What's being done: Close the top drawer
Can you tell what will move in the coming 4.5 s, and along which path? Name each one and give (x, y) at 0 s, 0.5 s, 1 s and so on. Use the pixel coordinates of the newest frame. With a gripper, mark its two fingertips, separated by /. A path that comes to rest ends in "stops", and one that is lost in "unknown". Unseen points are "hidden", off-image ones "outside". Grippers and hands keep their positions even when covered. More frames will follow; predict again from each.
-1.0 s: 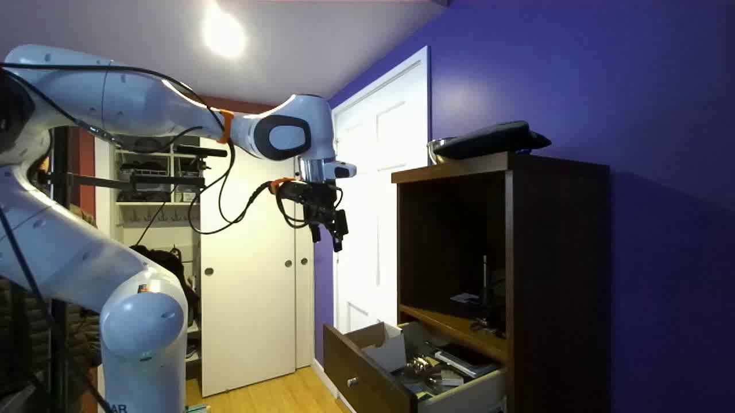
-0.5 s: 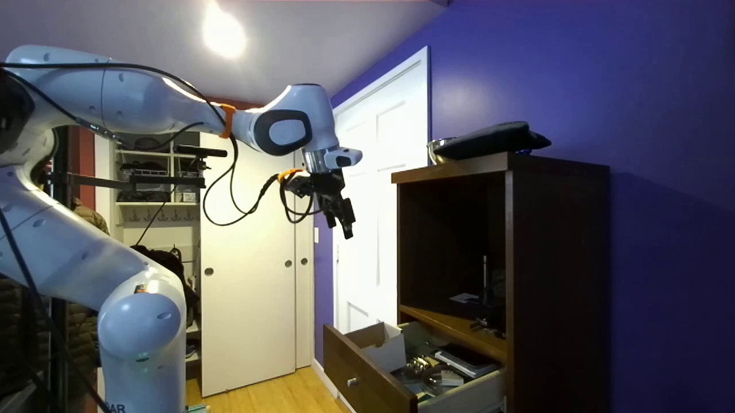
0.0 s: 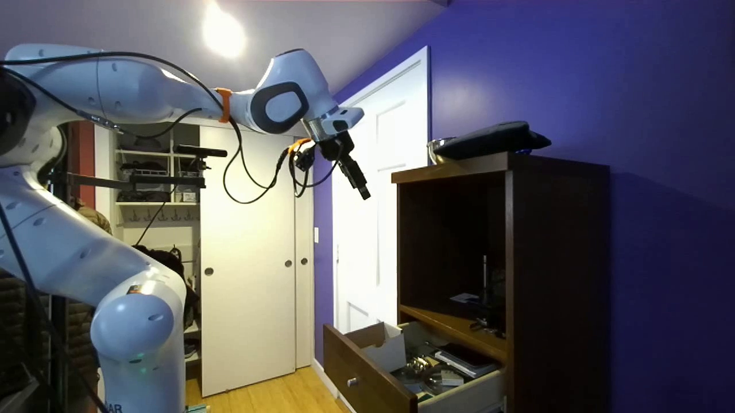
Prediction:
dark wooden drawer: (407, 369) (407, 369) (407, 369) (407, 369) (407, 369) (408, 369) (423, 367) (437, 364) (449, 359) (449, 359)
gripper: (368, 198)/(358, 188) (369, 217)/(360, 209) (342, 262)/(335, 254) (330, 284)/(325, 271) (313, 322)/(308, 305) (332, 368)/(322, 348) (371, 355)/(357, 340) (388, 341)/(375, 327) (412, 329)/(400, 315) (377, 342)/(366, 325)

